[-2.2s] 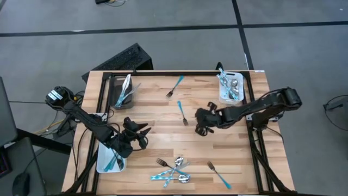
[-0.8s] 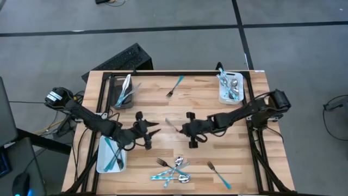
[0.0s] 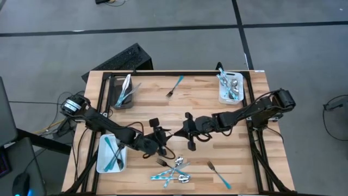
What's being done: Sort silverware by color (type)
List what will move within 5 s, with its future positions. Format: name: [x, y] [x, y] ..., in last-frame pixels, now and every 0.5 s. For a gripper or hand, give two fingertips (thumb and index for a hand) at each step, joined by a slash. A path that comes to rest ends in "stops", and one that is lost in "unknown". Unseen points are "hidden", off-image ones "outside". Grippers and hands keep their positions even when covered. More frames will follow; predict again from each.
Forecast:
fork with teal handle: [170, 134] [154, 132] [128, 143] [121, 148] [120, 152] stops
human hand: outside outside outside outside outside [192, 192]/[192, 186] [190, 186]/[186, 177] [192, 180]/[187, 170] [196, 177]/[192, 166] [199, 183]/[195, 173] [200, 188]/[198, 177]
robot's left gripper: [171, 130]/[172, 135] [160, 125]/[160, 125] [127, 142]/[127, 142] [120, 147]/[122, 148] [120, 136]/[125, 140] [129, 128]/[134, 133] [130, 125]/[135, 129] [130, 124]/[135, 128] [132, 125]/[137, 129] [144, 109]/[149, 113] [158, 98]/[158, 99]
robot's right gripper: [174, 135]/[174, 134] [175, 133]/[175, 127] [177, 131]/[178, 124] [177, 131]/[178, 125] [178, 102]/[179, 96] [177, 91]/[176, 87] [175, 88]/[173, 85] [179, 85]/[177, 82] [178, 78]/[177, 76] [175, 76]/[175, 76] [178, 77]/[178, 77]

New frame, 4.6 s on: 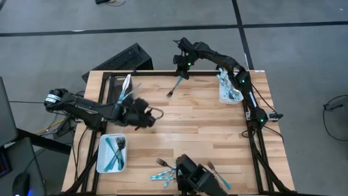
fork with teal handle: [175, 87] [175, 87] [175, 87] [175, 87] [185, 88] [189, 96] [193, 104] [193, 109] [190, 111] [187, 113] [184, 120]
human hand: [199, 185]/[196, 174] [200, 189]/[198, 177] [206, 188]/[202, 177] [206, 186]/[202, 175] [209, 189]/[207, 177] outside outside outside outside outside outside
robot's left gripper: [147, 104]/[151, 108] [158, 97]/[158, 97] [160, 93]/[160, 93] [164, 97]/[164, 97] [164, 96]/[164, 96] [161, 109]/[161, 109] [159, 117]/[159, 117] [156, 116]/[156, 116] [159, 116]/[159, 116] [155, 121]/[155, 123] [180, 127]/[181, 130]
robot's right gripper: [175, 76]/[175, 76] [180, 76]/[180, 76] [181, 78]/[181, 77] [179, 81]/[179, 81] [192, 91]/[192, 91] [195, 103]/[195, 103] [191, 106]/[193, 101] [192, 105]/[194, 101] [192, 109]/[194, 106] [189, 117]/[189, 117] [181, 121]/[181, 120]

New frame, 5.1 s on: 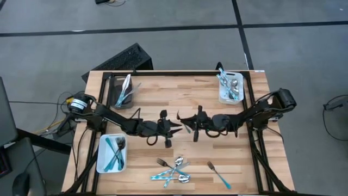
fork with teal handle: [183, 122] [182, 122] [179, 123] [177, 125] [159, 128] [126, 147] [113, 156] [113, 157] stops
robot's left gripper: [182, 126]/[182, 129] [181, 121]/[182, 128] [184, 123]/[184, 126] [184, 125]/[184, 126] [161, 130]/[161, 130] [122, 152]/[122, 152] [102, 159]/[102, 159] [93, 152]/[93, 152] [107, 141]/[107, 142] [149, 130]/[150, 131] [154, 131]/[156, 136]
robot's right gripper: [181, 121]/[181, 121] [179, 121]/[179, 121] [173, 120]/[173, 120] [174, 122]/[174, 122] [175, 124]/[175, 120] [177, 127]/[178, 121] [177, 125]/[179, 119] [177, 121]/[178, 116] [182, 124]/[184, 118] [210, 149]/[211, 145] [216, 165]/[217, 162]

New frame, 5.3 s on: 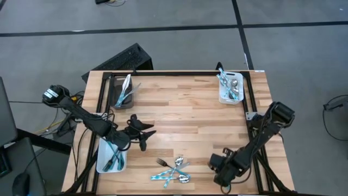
fork with teal handle: [219, 175] hidden hidden [176, 140] [174, 142] [172, 143] [166, 142] [119, 147] [118, 151] [118, 154] [117, 155]
robot's left gripper: [154, 126]/[156, 131] [154, 127]/[156, 131] [157, 126]/[159, 131] [171, 135]/[172, 142] [176, 137]/[176, 144] [176, 146]/[176, 147] [170, 142]/[170, 142] [123, 146]/[123, 146] [114, 151]/[115, 153] [128, 147]/[130, 152] [151, 150]/[152, 155]
robot's right gripper: [217, 170]/[219, 166] [215, 170]/[217, 166] [194, 143]/[194, 143] [175, 138]/[175, 138] [171, 142]/[171, 142] [170, 143]/[170, 143] [170, 144]/[171, 140] [173, 143]/[174, 137] [174, 145]/[175, 140] [179, 157]/[179, 153] [176, 168]/[175, 163]

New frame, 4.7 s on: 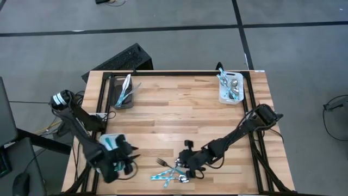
fork with teal handle: [172, 168] [172, 168] [170, 165] [168, 162] [163, 156] [147, 140] [126, 140] [114, 147] [109, 154] [110, 155] [111, 156]
spoon with blue patterned handle: [173, 171] [173, 171] [171, 169] [168, 166] [166, 161] [167, 153] [168, 164] [168, 164] [168, 164] [168, 163] [166, 155]
robot's left gripper: [138, 148]/[140, 153] [156, 153]/[156, 158] [157, 153]/[158, 158] [157, 156]/[158, 161] [158, 156]/[158, 156] [141, 137]/[141, 137] [124, 130]/[124, 130] [113, 138]/[113, 138] [109, 136]/[109, 137] [113, 131]/[112, 138] [127, 119]/[128, 128]
robot's right gripper: [178, 164]/[178, 159] [177, 164]/[176, 160] [177, 162]/[177, 158] [179, 162]/[179, 158] [180, 161]/[179, 157] [179, 158]/[179, 154] [178, 155]/[179, 151] [175, 153]/[176, 149] [176, 160]/[175, 154] [172, 161]/[170, 155] [171, 158]/[171, 157]

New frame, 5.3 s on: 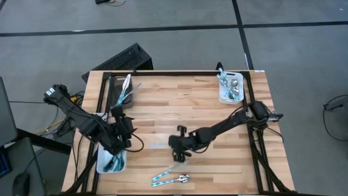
spoon with blue patterned handle: [165, 144] [203, 96] [211, 91] [220, 86] [227, 82] stops
robot's left gripper: [134, 118]/[137, 127] [150, 125]/[153, 133] [153, 121]/[155, 128] [161, 136]/[162, 143] [169, 159]/[168, 167] [171, 163]/[171, 171] [171, 162]/[171, 170] [175, 162]/[175, 170] [168, 167]/[168, 175] [168, 165]/[169, 173] [167, 164]/[167, 165]
robot's right gripper: [171, 145]/[171, 145] [207, 100]/[207, 100] [228, 86]/[230, 85] [213, 96]/[217, 93] [206, 118]/[208, 115] [206, 122]/[209, 118] [206, 120]/[209, 117] [206, 122]/[209, 119] [207, 125]/[209, 122] [208, 130]/[209, 126] [207, 128]/[209, 125]

